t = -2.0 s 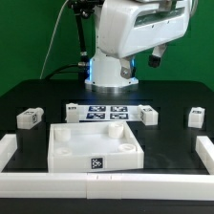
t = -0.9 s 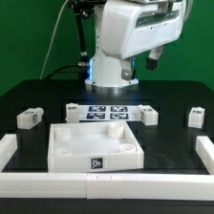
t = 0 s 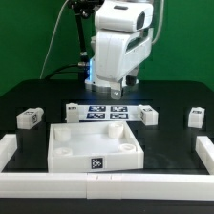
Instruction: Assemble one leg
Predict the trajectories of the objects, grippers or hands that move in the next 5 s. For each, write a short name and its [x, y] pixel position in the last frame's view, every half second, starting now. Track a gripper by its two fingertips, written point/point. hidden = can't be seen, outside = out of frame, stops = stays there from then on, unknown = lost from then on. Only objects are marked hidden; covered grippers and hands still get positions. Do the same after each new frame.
white square tabletop: [94, 146] [94, 146] [94, 146] [94, 146] [94, 146] [94, 146] [94, 145] [116, 151] [134, 154] [145, 155] [154, 155]
gripper: [116, 98]/[125, 87] [103, 106]/[103, 96] [97, 112]/[92, 102] [96, 136]/[91, 122] [94, 134]/[92, 124] [93, 129]/[93, 128] [93, 129]/[93, 128] [114, 134]/[114, 133] [137, 137]/[137, 136] [147, 136]/[146, 135] [153, 138]/[153, 136]

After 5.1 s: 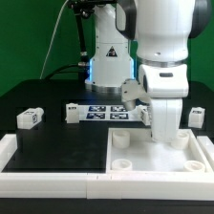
gripper: [157, 138]/[156, 137] [158, 139]/[157, 137] [159, 146]/[155, 131] [159, 147]/[155, 130] [173, 127]/[170, 112] [172, 120]/[177, 107] [170, 114]/[195, 107] [181, 109]/[212, 110] [185, 109]/outside [190, 108]/outside [181, 109]/[211, 110]

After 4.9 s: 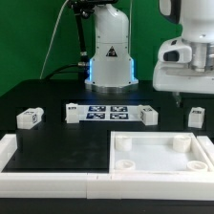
white table leg with tags: [197, 117] [197, 117] [197, 117] [196, 117] [196, 117] [196, 117] [191, 107] [187, 95] [175, 91] [174, 89] [165, 89]
gripper: [184, 108]/outside [179, 108]/[208, 110] [181, 109]/[210, 112] [183, 113]/[210, 117] [188, 114]/[206, 116] [191, 114]/[203, 116] [185, 100]/[198, 101] [182, 89]/[195, 90] [167, 87]/[181, 87] [166, 84]/[181, 83] [155, 83]/[170, 82]

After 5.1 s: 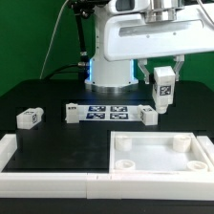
white table leg with tags: [164, 89] [163, 93] [171, 101] [180, 110] [203, 122] [208, 130] [200, 133] [200, 137] [202, 142] [201, 145] [201, 145]
gripper: [154, 83]/[170, 82] [153, 86]/[169, 85] [164, 100]/[183, 98] [166, 102]/[186, 100] [191, 113]/[210, 110] [187, 121]/[206, 119] [185, 125]/[204, 122] [186, 129]/[204, 127] [188, 136]/[206, 133] [190, 139]/[208, 136] [181, 140]/outside

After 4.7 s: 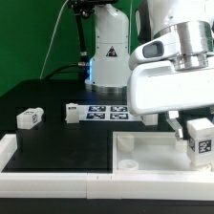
gripper: [189, 139]/[209, 136] [179, 140]/outside [177, 129]/outside [173, 124]/outside [172, 123]/[212, 115] [173, 131]/outside [177, 140]/outside [187, 138]/[205, 134] [190, 136]/[209, 136] [197, 133]/[210, 139] [194, 130]/outside

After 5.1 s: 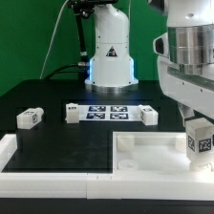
gripper: [192, 130]/outside [180, 133]/outside [180, 137]/outside [189, 137]/[212, 134] [192, 135]/[212, 137] [195, 133]/[208, 140] [194, 131]/[211, 144] [186, 134]/outside [180, 138]/outside [183, 140]/[211, 138] [188, 140]/[207, 138]

